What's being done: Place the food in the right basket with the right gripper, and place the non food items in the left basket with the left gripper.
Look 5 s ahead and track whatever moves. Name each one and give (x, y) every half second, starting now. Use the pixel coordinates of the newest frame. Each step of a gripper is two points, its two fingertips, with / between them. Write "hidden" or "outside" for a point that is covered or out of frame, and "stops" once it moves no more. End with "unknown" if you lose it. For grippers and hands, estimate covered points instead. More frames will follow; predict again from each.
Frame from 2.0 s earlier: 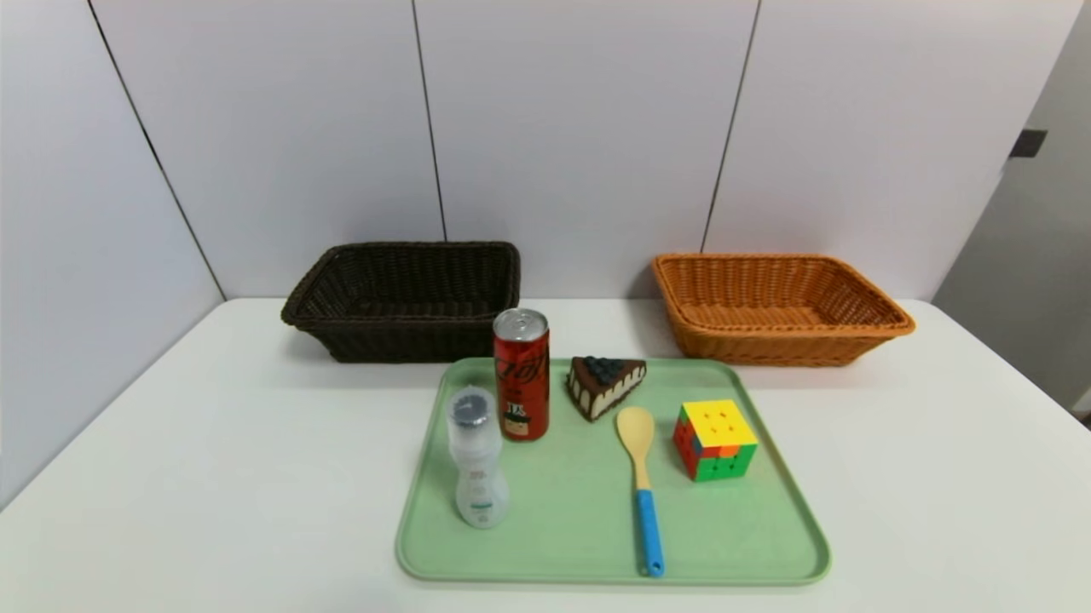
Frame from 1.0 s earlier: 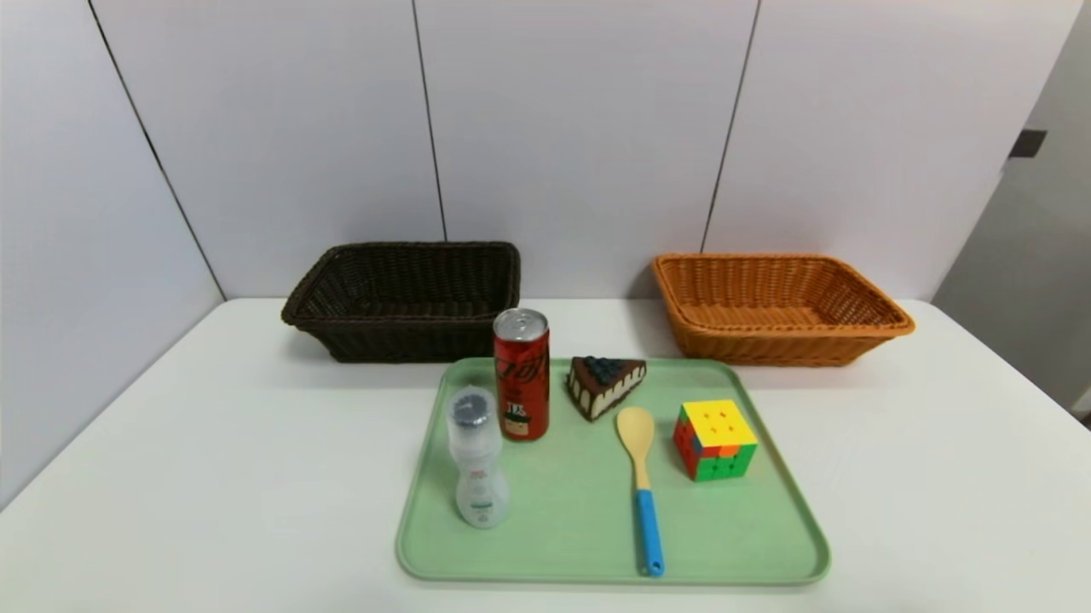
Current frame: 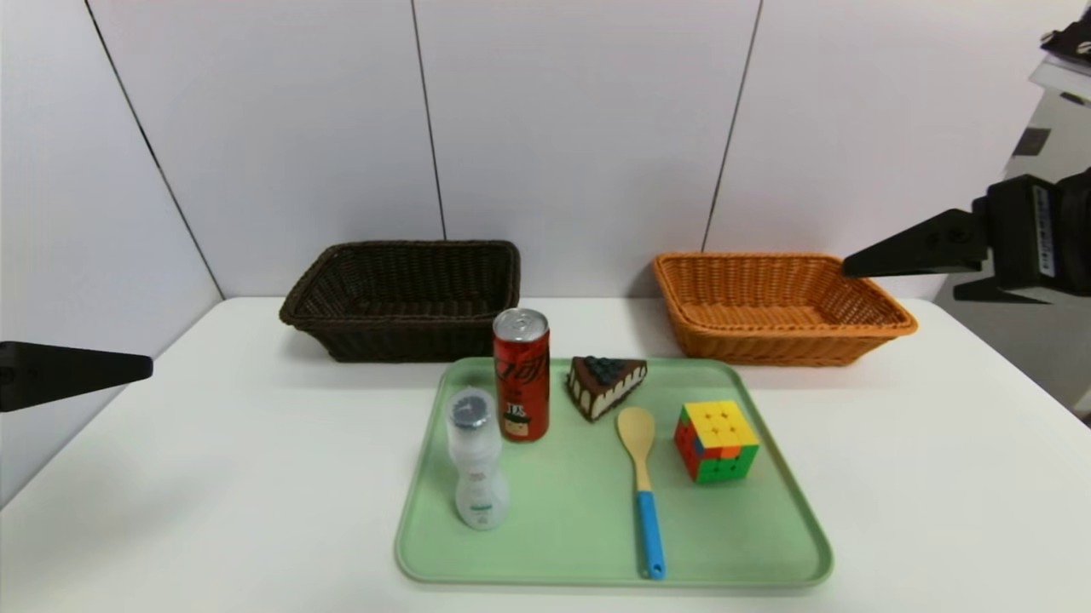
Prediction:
left gripper: (77, 363)/(152, 366) (141, 411)/(234, 429) (259, 452)/(323, 523) (339, 461)/(390, 555) (388, 454)/(445, 536) (432, 452)/(490, 529) (457, 440)/(517, 511) (471, 430)/(528, 490) (480, 429)/(528, 474) (489, 428)/(527, 458) (491, 417)/(528, 442)
right gripper: (842, 266)/(953, 291) (769, 317)/(877, 332) (748, 335)/(854, 346) (741, 323)/(845, 334) (724, 301)/(825, 310) (736, 289)/(833, 298) (747, 290)/(844, 300) (752, 297)/(851, 307) (756, 306)/(856, 315) (760, 315)/(860, 324) (762, 321)/(862, 330)

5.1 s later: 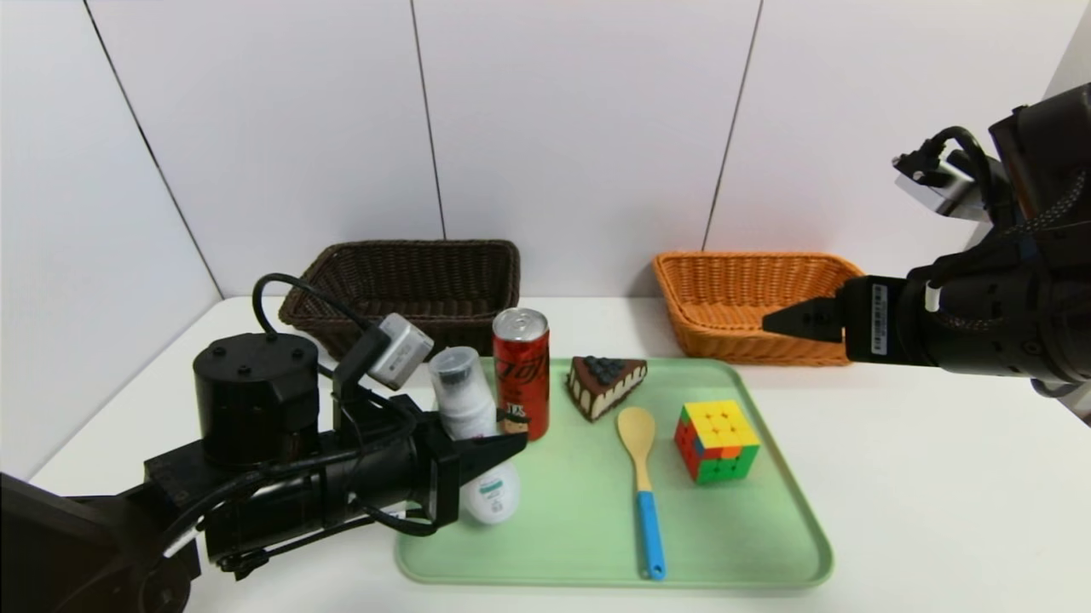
white plastic bottle: (474, 434) (408, 265) (386, 243) (368, 231) (353, 226) (361, 249) (366, 263) (370, 273) stops
left gripper: (491, 415)/(528, 439) (446, 259)/(488, 267) (409, 241)/(452, 247) (373, 233)/(415, 238) (342, 231)/(384, 234) (345, 253)/(385, 256) (334, 252)/(387, 255) (304, 254)/(373, 257) (263, 270)/(339, 272) (221, 286)/(305, 287) (169, 351)/(271, 375)
right gripper: (762, 322)/(863, 330) (764, 320)/(864, 329) (773, 310)/(873, 320) (784, 300)/(883, 310) (793, 291)/(891, 301) (792, 292)/(889, 301) (793, 289)/(891, 300) (771, 299)/(870, 307) (722, 325)/(819, 325) (673, 352)/(769, 344) (636, 376)/(718, 352)

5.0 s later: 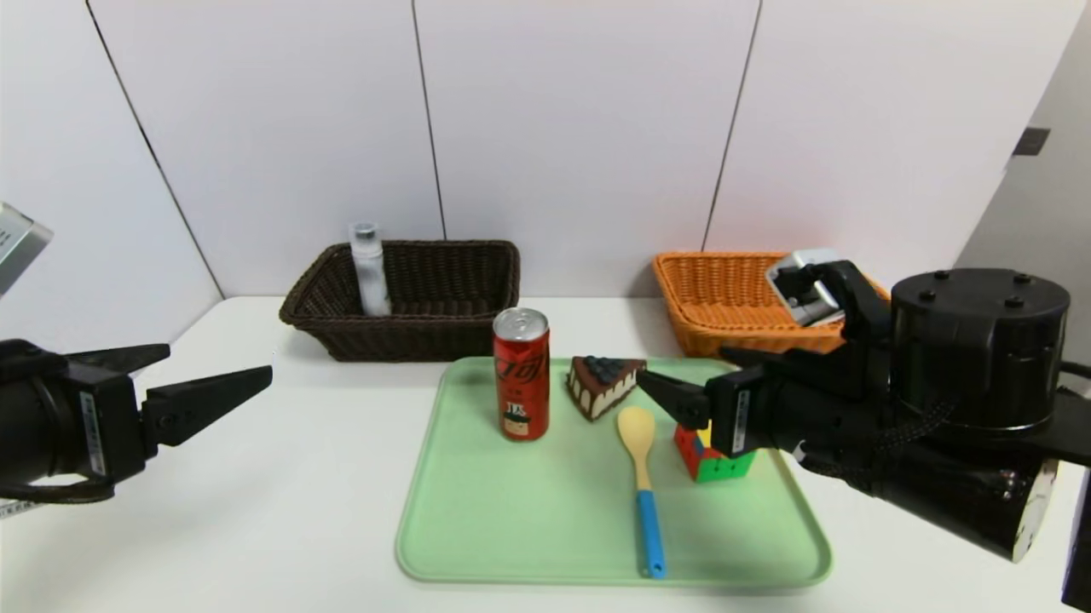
red soda can: (522, 375) (522, 375) (522, 375) (521, 375) (520, 375) (521, 375) (522, 375) (522, 374) (526, 371) (538, 352) (654, 239)
left gripper: (169, 351)/(271, 375) (183, 412)/(279, 447) (172, 419)/(268, 455) (173, 412)/(268, 448) (177, 408)/(270, 443) (184, 405)/(277, 440) (191, 402)/(283, 438) (191, 402)/(285, 438) (191, 399)/(283, 436) (189, 388)/(281, 424) (194, 368)/(287, 400)
right gripper: (636, 376)/(718, 352) (578, 393)/(655, 352) (498, 436)/(586, 395) (478, 414)/(563, 377) (466, 396)/(548, 363) (466, 386)/(546, 354) (467, 376)/(544, 346) (463, 367)/(540, 339) (482, 359)/(541, 339) (495, 340)/(553, 323) (602, 223)/(665, 219)

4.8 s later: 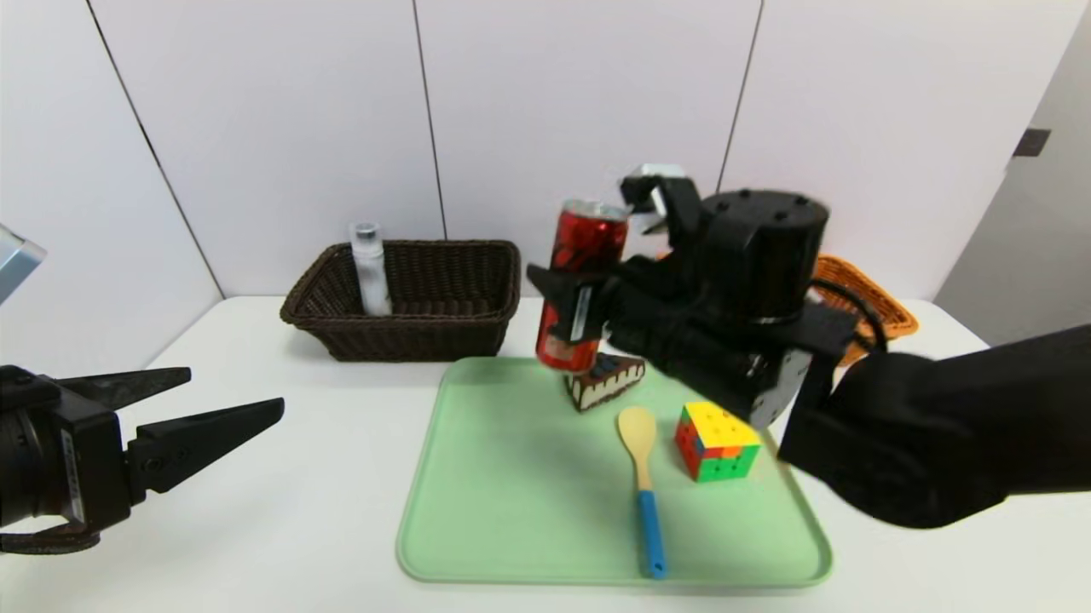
red soda can: (580, 286) (755, 178) (779, 215) (797, 230) (823, 233) (819, 244) (812, 257) (805, 270) (799, 281) stops
left gripper: (191, 375)/(283, 407) (198, 359)/(292, 390) (204, 359)/(298, 389) (214, 355)/(308, 382) (221, 356)/(313, 385) (228, 356)/(320, 386) (231, 355)/(323, 385) (234, 354)/(325, 383) (236, 353)/(326, 382) (228, 356)/(319, 386) (220, 360)/(312, 390)
right gripper: (527, 271)/(592, 262) (705, 161)/(765, 164) (736, 200)/(790, 200) (758, 215)/(809, 215) (785, 218)/(835, 220) (779, 229)/(829, 231) (778, 221)/(835, 223) (777, 212)/(841, 214) (773, 214)/(846, 215) (752, 284)/(838, 285) (731, 354)/(830, 355)

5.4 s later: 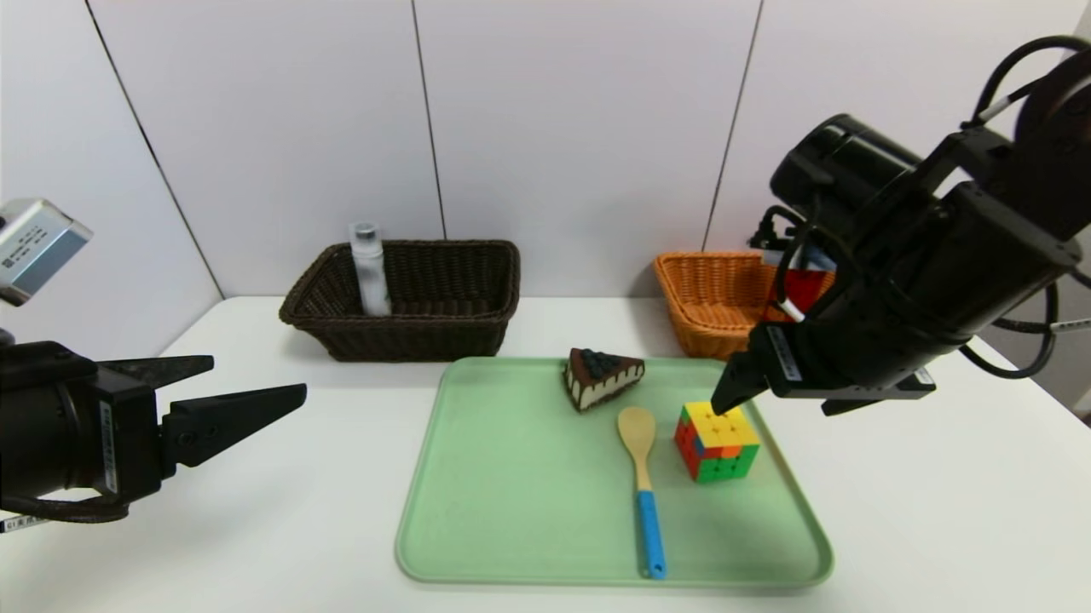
Rubik's cube: (716, 441) (716, 441) (716, 441) (718, 423) (689, 345) (583, 183) (543, 211) (502, 240) (468, 270) (457, 301) (459, 306)
left gripper: (213, 363)/(307, 393) (211, 358)/(304, 389) (211, 357)/(303, 387) (210, 357)/(302, 388) (208, 358)/(300, 390) (206, 360)/(298, 392) (204, 369)/(296, 403) (202, 379)/(293, 414) (203, 387)/(293, 424) stops
right gripper: (714, 410)/(823, 410) (677, 428)/(778, 425) (674, 434)/(756, 430) (678, 418)/(752, 413) (649, 340)/(722, 335) (550, 176)/(615, 171) (513, 206)/(572, 199) (477, 235)/(529, 228) (447, 258)/(499, 248) (440, 242)/(508, 232) (462, 180)/(538, 183)

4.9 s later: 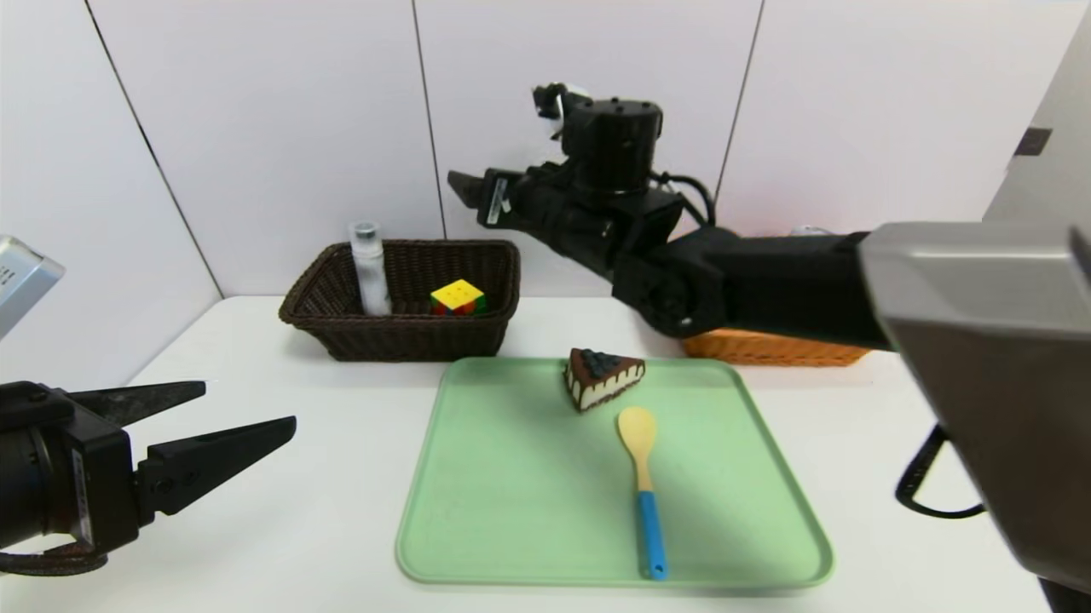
left gripper: (206, 388)/(297, 426) (209, 391)/(298, 432) (212, 394)/(300, 440) (211, 397)/(298, 448) (193, 398)/(279, 454) (175, 399)/(261, 461) (156, 399)/(238, 470) (137, 406)/(207, 495) (143, 450)/(194, 568) (131, 462)/(179, 587) (126, 468)/(172, 598)
right gripper: (448, 175)/(522, 175) (499, 222)/(571, 243) (549, 279)/(617, 325) (588, 327)/(653, 389) (580, 335)/(651, 382) (572, 343)/(650, 375) (563, 350)/(647, 370) (550, 356)/(636, 372) (537, 365)/(627, 376) stops

